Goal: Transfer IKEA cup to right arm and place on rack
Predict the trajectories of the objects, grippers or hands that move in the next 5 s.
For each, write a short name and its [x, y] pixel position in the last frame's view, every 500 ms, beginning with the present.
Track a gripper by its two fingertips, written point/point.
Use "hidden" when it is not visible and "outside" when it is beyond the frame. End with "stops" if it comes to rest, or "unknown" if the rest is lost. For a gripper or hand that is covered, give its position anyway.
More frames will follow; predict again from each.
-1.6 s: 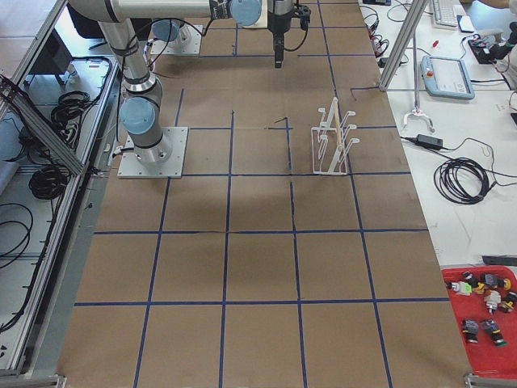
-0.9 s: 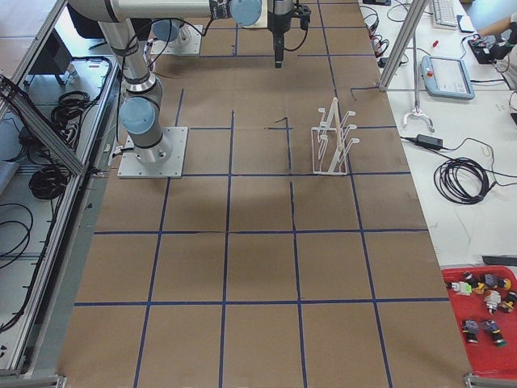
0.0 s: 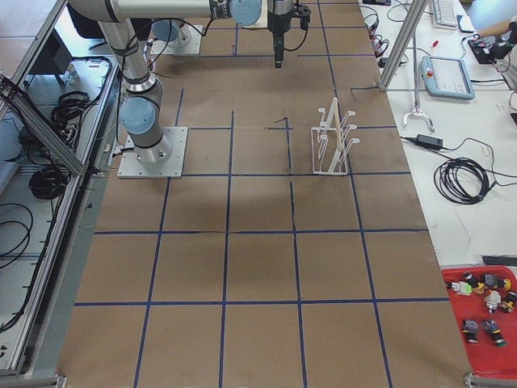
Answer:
robot's left gripper: outside outside outside outside outside/[277, 4] [273, 8]/[274, 17] [273, 11]/[274, 19] [274, 13]/[274, 18] [275, 14]/[275, 15] outside outside
robot's right gripper: [277, 52]/[278, 67] [277, 52]/[278, 67] [277, 52]/[278, 68] [277, 52]/[278, 67] [280, 53]/[281, 68] [283, 51]/[283, 67] [287, 45]/[287, 62] [298, 35]/[294, 56] [301, 30]/[295, 53] [297, 24]/[288, 46] [294, 20]/[286, 43]

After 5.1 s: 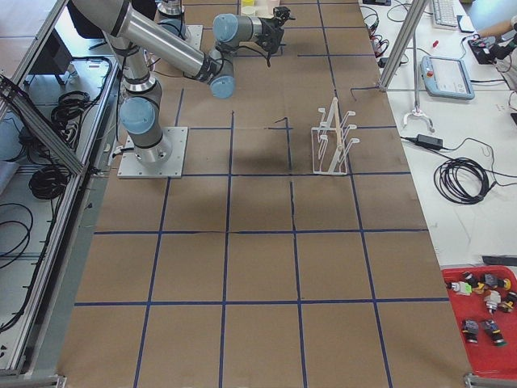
light blue cup: hidden hidden hidden [299, 11] [296, 13] [291, 16] [289, 18] stops
robot's left gripper: outside outside outside [291, 7]/[290, 7] [287, 11]/[287, 11] [283, 14]/[283, 14] [281, 14]/[281, 14] stops
robot's right gripper: [294, 20]/[286, 43] [294, 20]/[286, 42] [295, 18]/[286, 41] [296, 17]/[285, 37] [294, 18]/[282, 37] [291, 14]/[278, 33] [294, 14]/[281, 32] [299, 13]/[286, 31] stops

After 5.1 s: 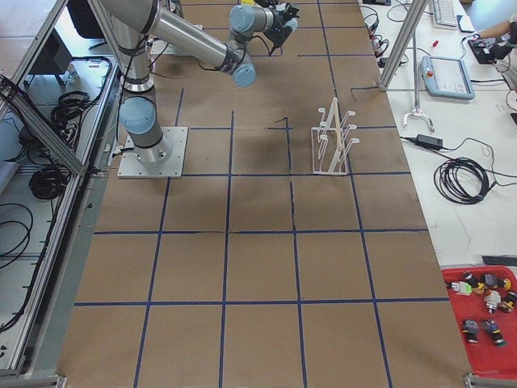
light blue cup: [289, 21] [290, 21] [291, 21] [307, 26] [326, 38] [345, 51] [355, 66] [361, 81] [360, 95] [357, 104] [353, 113]
robot's left gripper: [278, 16]/[278, 16] [280, 14]/[278, 14] [288, 8]/[273, 8] outside outside/[295, 0] outside outside outside outside outside outside
robot's right gripper: [299, 17]/[289, 30] [299, 17]/[290, 29] [299, 18]/[290, 29] [315, 22]/[306, 34] [337, 33]/[332, 50] [355, 46]/[354, 63] [363, 59]/[366, 74] [371, 76]/[376, 88] [369, 89]/[373, 100] [364, 96]/[368, 107] [361, 98]/[365, 110]

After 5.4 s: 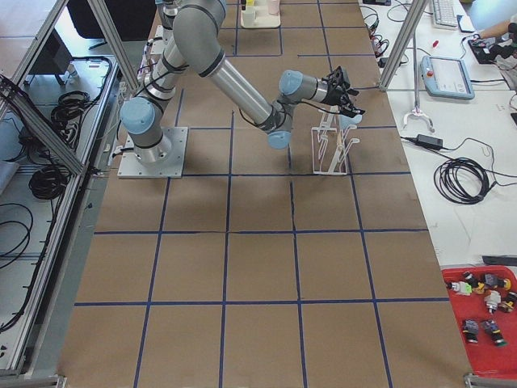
cream white cup: [248, 16] [248, 16] hidden hidden hidden hidden hidden [310, 3] [306, 10] [302, 18] [299, 21]
robot's left gripper: [246, 2]/[245, 11] [248, 11]/[248, 20] [250, 15]/[250, 21] [253, 14]/[253, 15] outside outside outside outside [305, 5]/[304, 5] [296, 17]/[295, 17] [292, 22]/[292, 22]
robot's right gripper: [359, 94]/[364, 112] [362, 85]/[368, 103] [361, 47]/[369, 64] [344, 20]/[352, 39] [325, 19]/[327, 45] [315, 14]/[313, 41] [315, 13]/[312, 40] [314, 13]/[311, 39] [313, 12]/[309, 38] [310, 15]/[303, 40] [304, 25]/[294, 46]

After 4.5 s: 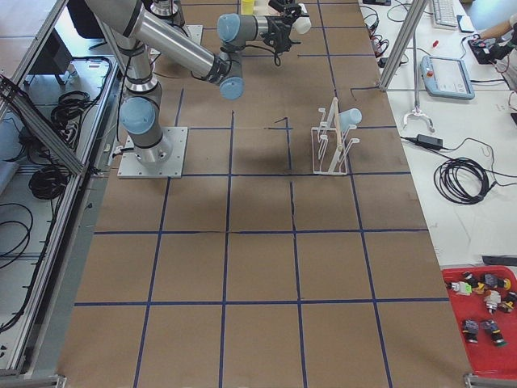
robot's left gripper: [295, 18]/[295, 18] [292, 22]/[292, 22] [290, 21]/[289, 22] [289, 21]/[288, 21] [289, 21]/[288, 21] [289, 21]/[288, 21] [289, 20]/[288, 20] [289, 20]/[288, 20] [289, 19]/[289, 20] [291, 18]/[288, 19] [296, 13]/[281, 15]
robot's right gripper: [309, 16]/[302, 40] [304, 25]/[294, 46] [297, 26]/[286, 44] [296, 21]/[283, 39] [296, 17]/[283, 35] [301, 17]/[289, 35] [307, 15]/[294, 33] [308, 17]/[295, 35] [308, 19]/[297, 33] stops

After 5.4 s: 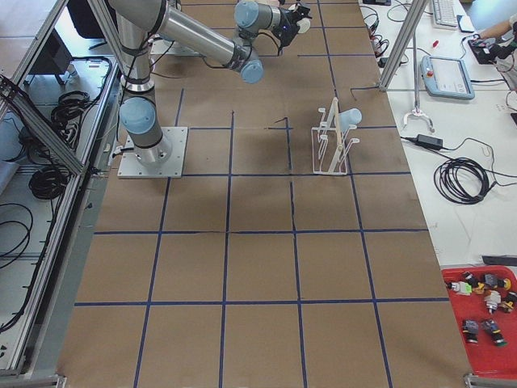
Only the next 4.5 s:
cream white cup: [301, 23] [319, 35] [334, 55] [349, 77] [362, 100] [368, 119] [364, 126] [361, 133] [356, 140] [351, 147]
robot's left gripper: [301, 0]/[287, 2] outside outside outside/[300, 0] outside outside outside outside stops
robot's right gripper: [312, 19]/[303, 32] [332, 29]/[323, 44] [344, 40]/[340, 58] [357, 63]/[356, 80] [372, 94]/[373, 109] [380, 112]/[382, 126] [376, 124]/[378, 138] [370, 129]/[371, 143] [367, 125]/[369, 145] [368, 117]/[370, 137]

